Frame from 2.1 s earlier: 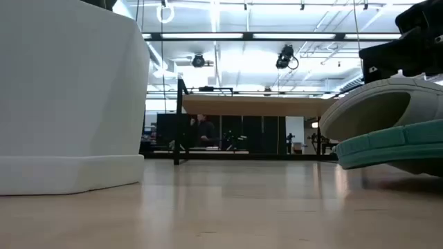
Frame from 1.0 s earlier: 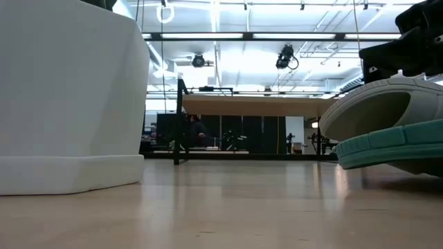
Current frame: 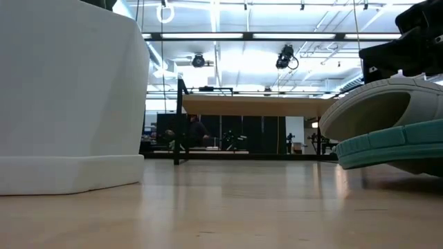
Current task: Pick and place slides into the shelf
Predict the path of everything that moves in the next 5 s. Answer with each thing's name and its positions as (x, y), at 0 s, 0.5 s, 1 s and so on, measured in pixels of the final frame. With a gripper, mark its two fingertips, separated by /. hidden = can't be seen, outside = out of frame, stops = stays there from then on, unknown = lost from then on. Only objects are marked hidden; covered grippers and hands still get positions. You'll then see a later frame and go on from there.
robot's left gripper: (115, 60)/(114, 59) (116, 61)/(114, 58) (116, 61)/(114, 58) (115, 60)/(114, 59) (116, 60)/(114, 58) (116, 61)/(114, 58) (115, 60)/(114, 58) (115, 60)/(114, 59) (117, 39)/(116, 37) (121, 41)/(120, 38) (126, 34)/(124, 19)
robot's right gripper: (360, 55)/(359, 56) (360, 55)/(359, 56) (360, 55)/(359, 56) (360, 55)/(359, 56) (360, 55)/(359, 56) (360, 55)/(358, 56) (359, 55)/(358, 55) (359, 54)/(358, 55) (350, 57)/(350, 58) (351, 52)/(351, 53) outside

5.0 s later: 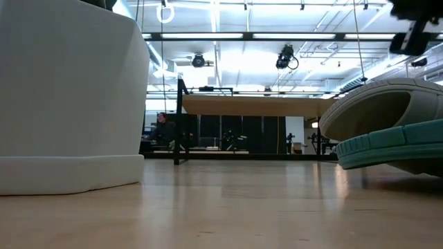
robot's left gripper: (126, 34)/(124, 19) (160, 15)/outside (163, 22)/(168, 6) (156, 33)/(161, 18) (156, 33)/(161, 19) (157, 33)/(161, 19) (157, 33)/(161, 19) (157, 33)/(161, 20) (157, 33)/(161, 20) (155, 36)/(159, 23) (154, 37)/(158, 25)
robot's right gripper: outside outside outside outside outside outside outside outside outside outside/(440, 104) outside/(437, 121)

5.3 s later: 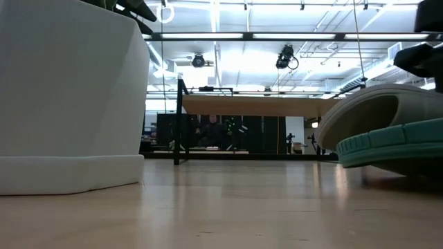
beige slide sandal: (393, 127) (377, 82) (330, 6) (344, 24) (302, 44) (305, 60) (304, 71) (304, 71) (306, 75) (304, 76) (304, 80)
robot's left gripper: (154, 37)/(158, 25) (154, 37)/(158, 26) (154, 37)/(158, 26) (152, 39)/(155, 31) (152, 38)/(155, 31) (154, 36)/(156, 29) (169, 8)/(171, 1) (182, 17)/(185, 10) (203, 34)/(206, 27) (195, 35)/(198, 29) (191, 39)/(194, 34)
robot's right gripper: outside (423, 70)/(412, 73) outside (341, 17)/(344, 19) (302, 35)/(304, 39) (307, 53)/(308, 57) (305, 63)/(307, 67) (305, 64)/(307, 68) (307, 67)/(309, 71) (304, 69)/(306, 72) (302, 74)/(305, 78)

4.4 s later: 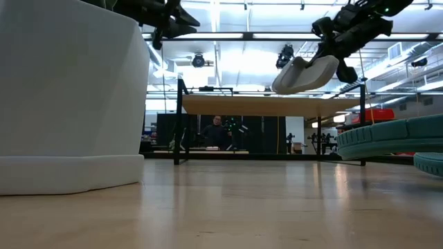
beige slide sandal: (305, 75) (304, 79) (305, 83) (311, 86) (316, 86) (318, 87) (321, 88) (322, 89) (320, 89) stops
robot's left gripper: (197, 33)/(200, 27) (191, 38)/(195, 33) (189, 40)/(192, 35) (190, 40)/(193, 36) (190, 41)/(193, 37) stops
robot's right gripper: (305, 67)/(307, 71) (303, 74)/(306, 78) (303, 77)/(306, 80) (304, 77)/(315, 88) (312, 73)/(324, 83) (320, 72)/(333, 80) (337, 76)/(351, 80) (336, 87)/(349, 88) (331, 86)/(343, 88) (329, 84)/(341, 85) (322, 85)/(334, 87)

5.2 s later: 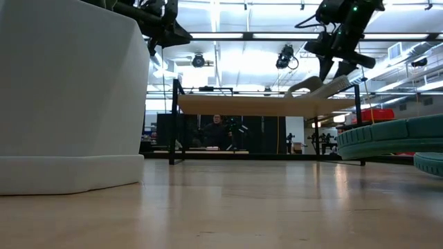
robot's right gripper: (318, 83)/(330, 86) (320, 84)/(332, 87) (317, 82)/(328, 86) (320, 76)/(330, 80) (313, 68)/(313, 67) (310, 74)/(304, 70) (304, 91)/(300, 86) (298, 80)/(298, 80) (300, 87)/(300, 87) (305, 89)/(303, 86) (315, 77)/(313, 73)

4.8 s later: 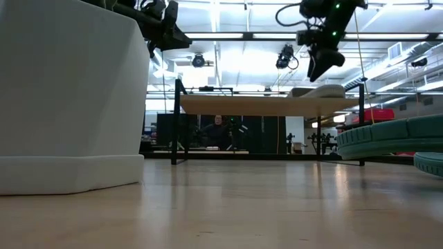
green slide sandal: (398, 138) (398, 138) (398, 138) (398, 138) (398, 138) (398, 138) (398, 137) (399, 134) (397, 142) (395, 147) (394, 151)
robot's left gripper: (190, 48)/(192, 45) (189, 48)/(192, 45) (193, 46)/(195, 42) (202, 34)/(205, 28) (207, 29)/(209, 22) stops
robot's right gripper: (310, 81)/(308, 77) (331, 62)/(332, 66) (381, 6)/(370, 26) outside/(425, 24) outside outside outside outside outside outside (299, 15)/(301, 15)

